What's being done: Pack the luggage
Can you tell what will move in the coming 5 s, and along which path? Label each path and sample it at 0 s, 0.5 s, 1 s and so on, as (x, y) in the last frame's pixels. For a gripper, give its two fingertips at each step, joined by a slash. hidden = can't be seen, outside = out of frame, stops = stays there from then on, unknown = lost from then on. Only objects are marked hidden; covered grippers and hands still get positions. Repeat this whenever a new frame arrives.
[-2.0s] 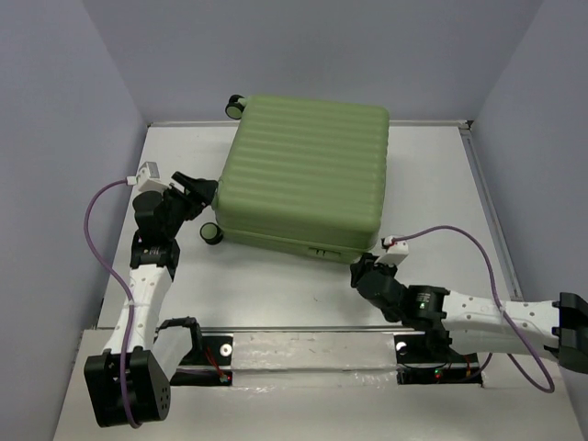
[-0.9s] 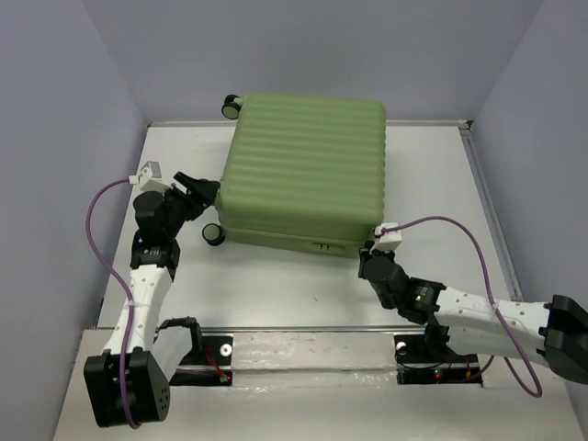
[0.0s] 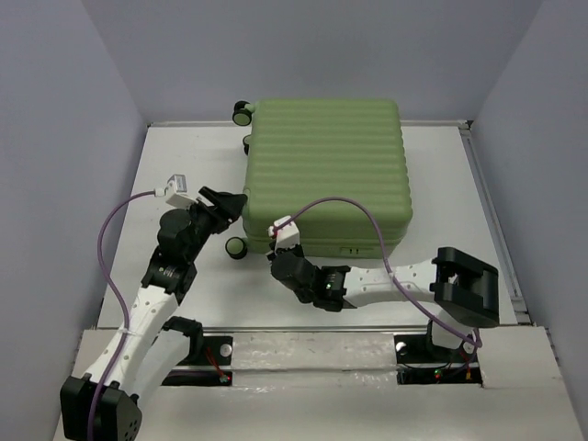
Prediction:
green hard-shell suitcase: (324, 178) (321, 181) (318, 183) (331, 180) (336, 175) (316, 163) (314, 163) (316, 164) (316, 164) (318, 163) (323, 162)
robot's left gripper: (233, 204)/(246, 196) (218, 213)/(235, 207) (215, 217)/(233, 212) (240, 219)/(255, 217) (268, 229)/(281, 231) (311, 235)/(324, 240) (330, 239)/(343, 243) (335, 238)/(347, 242) (337, 238)/(349, 242) (337, 239)/(349, 242) (353, 237)/(365, 241)
robot's right gripper: (273, 250)/(273, 250) (242, 251)/(242, 251) (224, 279)/(245, 262) (362, 220)/(386, 223) (393, 185)/(423, 197) (360, 154)/(390, 151) (366, 189)/(370, 187) (347, 261)/(357, 256) (343, 248)/(352, 244) (345, 247)/(348, 245) (349, 250)/(349, 250)

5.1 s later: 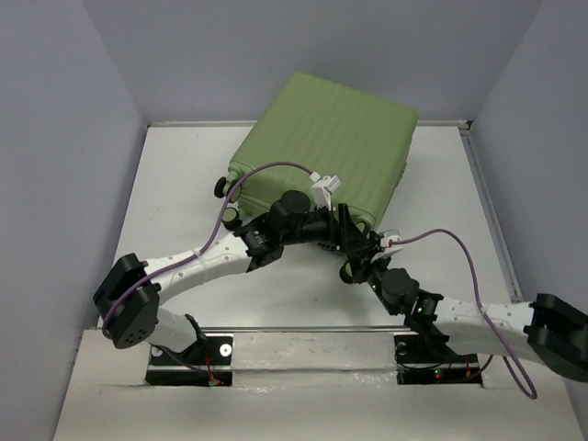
green hard-shell suitcase: (324, 162) (328, 160) (324, 162) (324, 162) (325, 162) (326, 164) (326, 173) (342, 182) (342, 182) (333, 182) (299, 175)
robot's left gripper: (359, 238)/(372, 241) (374, 231)/(392, 233) (229, 146)/(258, 148) (203, 199)/(232, 194) (220, 193)/(241, 192) (240, 200)/(254, 200) (246, 229)/(258, 228) (284, 246)/(295, 245) (284, 247)/(295, 245) (291, 253)/(302, 253) (307, 261)/(320, 260)
robot's right gripper: (344, 251)/(344, 251) (322, 236)/(322, 236) (315, 245)/(315, 245) (319, 246)/(319, 246) (319, 247)/(319, 247) (318, 234)/(318, 234) (253, 230)/(253, 230) (305, 268)/(323, 260) (399, 141)/(434, 151) (374, 140)/(402, 144) (325, 116)/(346, 118)

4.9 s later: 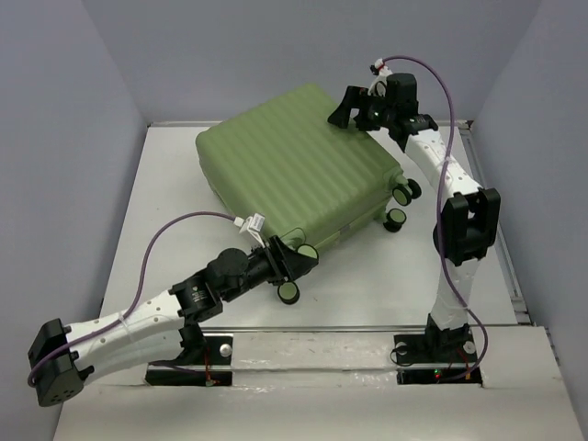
green hard-shell suitcase: (299, 175) (300, 173) (300, 172) (300, 172) (301, 171) (306, 169) (326, 163) stops
robot's left gripper: (305, 262)/(317, 260) (310, 259)/(323, 259) (309, 258)/(323, 258) (311, 257)/(324, 257) (311, 257)/(325, 256) (319, 247)/(335, 245) (333, 240)/(349, 239) (317, 240)/(336, 239) (313, 233)/(327, 234) (272, 247)/(288, 246) (275, 265)/(293, 264)
robot's right gripper: (327, 119)/(348, 121) (317, 92)/(340, 91) (350, 239)/(352, 238) (338, 241)/(346, 237) (334, 233)/(337, 231) (320, 251)/(320, 251) (301, 252)/(301, 252) (256, 274)/(283, 264) (293, 283)/(318, 272) (310, 273)/(343, 260) (318, 238)/(351, 223)

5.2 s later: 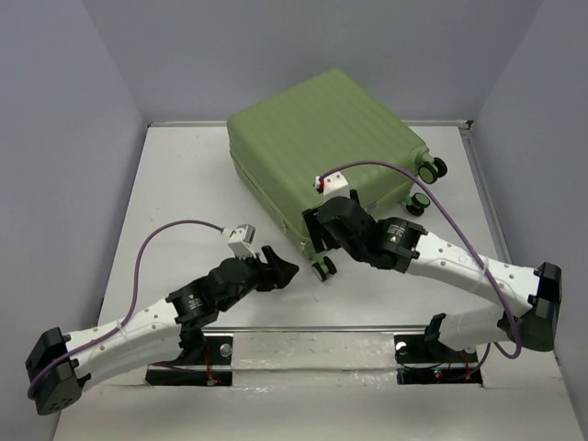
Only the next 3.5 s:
robot's left gripper: (279, 266)/(297, 266) (283, 266)/(301, 267) (291, 258)/(309, 259) (302, 242)/(308, 243) (287, 237)/(287, 237) (269, 230)/(285, 228) (203, 212)/(226, 209) (188, 235)/(208, 243)
robot's right gripper: (315, 229)/(341, 217) (306, 236)/(334, 223) (310, 236)/(325, 229) (303, 235)/(317, 231) (309, 238)/(323, 234) (310, 238)/(324, 234) (306, 227)/(334, 213) (393, 229)/(412, 208)

